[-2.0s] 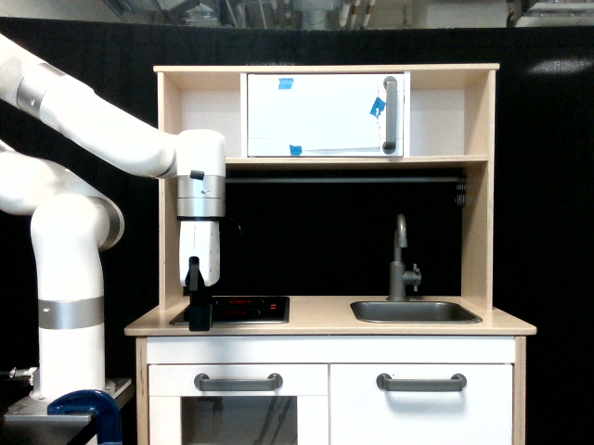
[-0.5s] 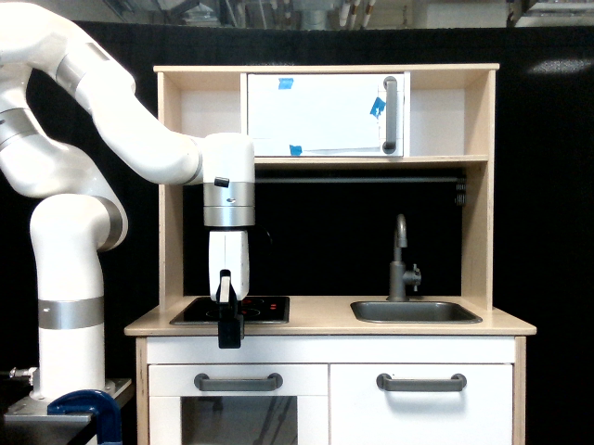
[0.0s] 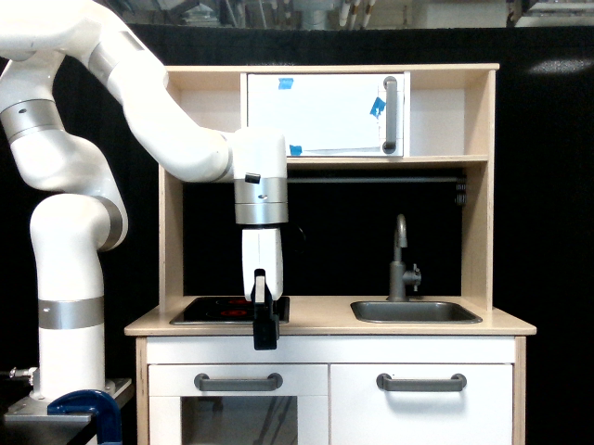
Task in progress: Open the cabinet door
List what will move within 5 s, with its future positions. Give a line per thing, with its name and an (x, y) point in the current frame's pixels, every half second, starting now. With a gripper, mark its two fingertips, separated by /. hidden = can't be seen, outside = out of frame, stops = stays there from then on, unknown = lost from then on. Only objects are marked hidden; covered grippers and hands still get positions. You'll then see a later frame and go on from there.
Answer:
gripper: (271, 329)/(264, 344) (336, 322)/(325, 336) (389, 312)/(379, 324) (418, 302)/(427, 317) (419, 300)/(434, 323) (410, 306)/(431, 338) (397, 321)/(424, 359) (404, 328)/(417, 365) (407, 326)/(410, 363) (408, 327)/(413, 366) (404, 328)/(419, 368)

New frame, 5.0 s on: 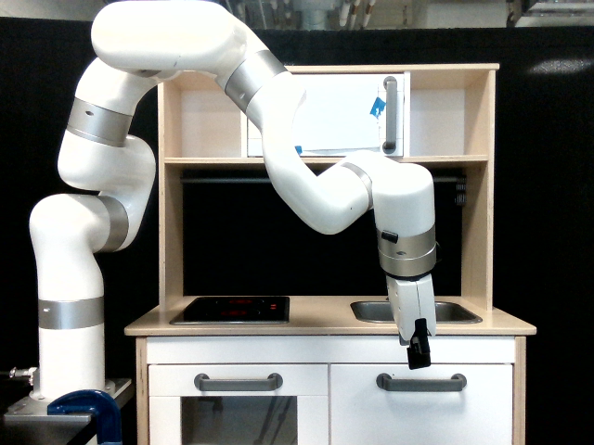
white cabinet door with gray handle: (421, 405) (421, 405) (421, 405) (421, 405) (421, 405) (421, 405) (421, 405) (422, 406) (424, 407) (432, 409) (440, 410)
gripper: (404, 328)/(419, 368) (404, 331)/(421, 370) (404, 342)/(420, 380) (407, 353)/(423, 391) (409, 357)/(424, 394) (404, 362)/(419, 399) (404, 368)/(419, 406) (410, 372)/(425, 410) (421, 374)/(438, 413) (436, 379)/(455, 420) (448, 380)/(468, 422)

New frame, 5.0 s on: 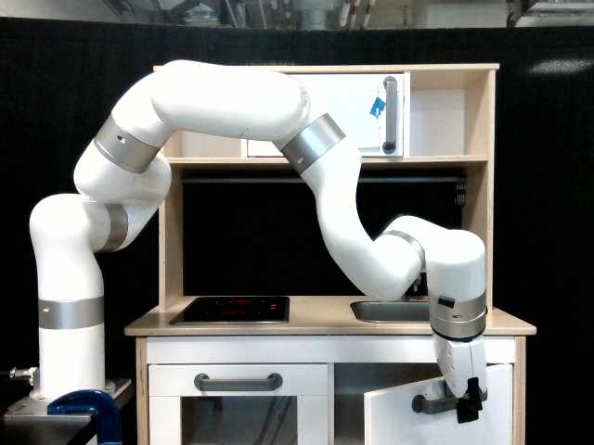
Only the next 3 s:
white cabinet door with gray handle: (440, 410) (445, 411) (455, 412) stops
gripper: (448, 380)/(468, 422) (456, 383)/(478, 425) (466, 386)/(489, 429) (469, 386)/(492, 430) (467, 379)/(490, 423) (469, 359)/(492, 401) (450, 301)/(473, 340)

